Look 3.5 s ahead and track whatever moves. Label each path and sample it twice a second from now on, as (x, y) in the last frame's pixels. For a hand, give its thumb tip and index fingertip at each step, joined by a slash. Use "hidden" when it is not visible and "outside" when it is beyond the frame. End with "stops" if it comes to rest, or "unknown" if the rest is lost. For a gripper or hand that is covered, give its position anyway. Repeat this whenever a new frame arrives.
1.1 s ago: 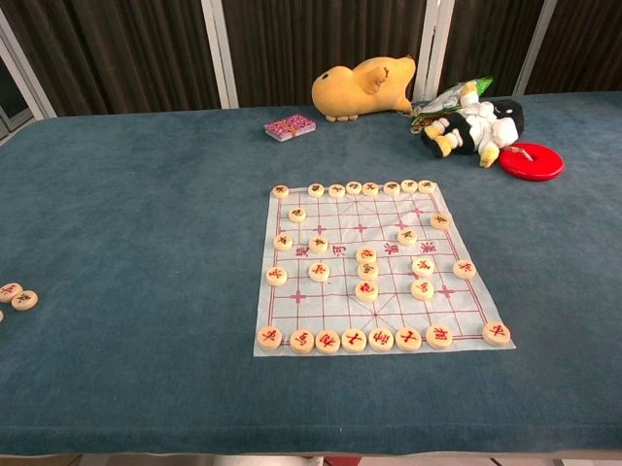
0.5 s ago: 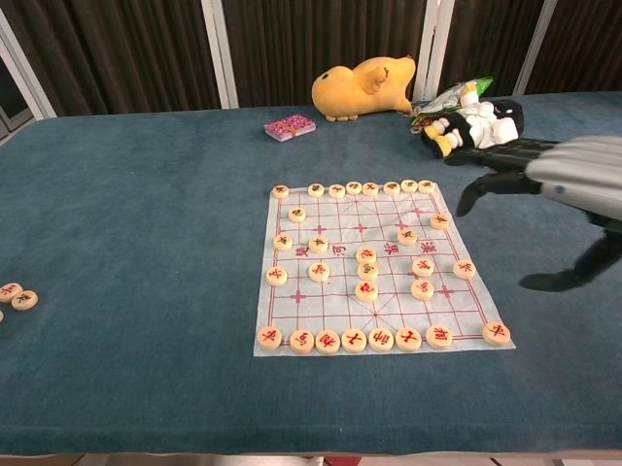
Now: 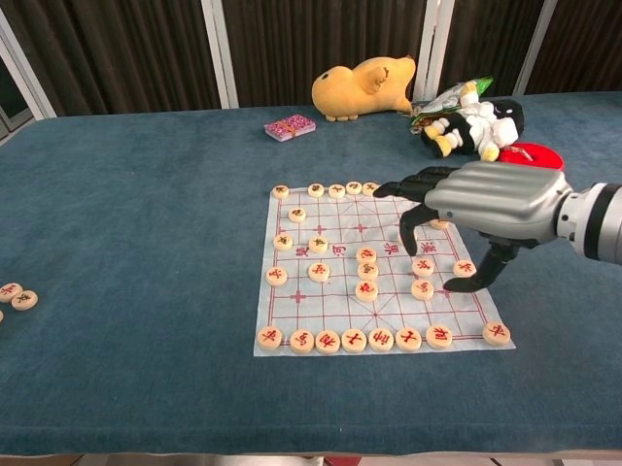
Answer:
round wooden xiangqi piece with red horse character: (422, 289) (422, 289) (423, 290) (415, 280) (389, 258) (367, 261) stops
five-fingered robot hand: (445, 286)/(413, 253) (435, 299)/(412, 276) (432, 302)/(412, 280) (421, 293)/(406, 272) (393, 270)/(381, 249) (372, 272)/(359, 252) (376, 264)/(350, 235) outside

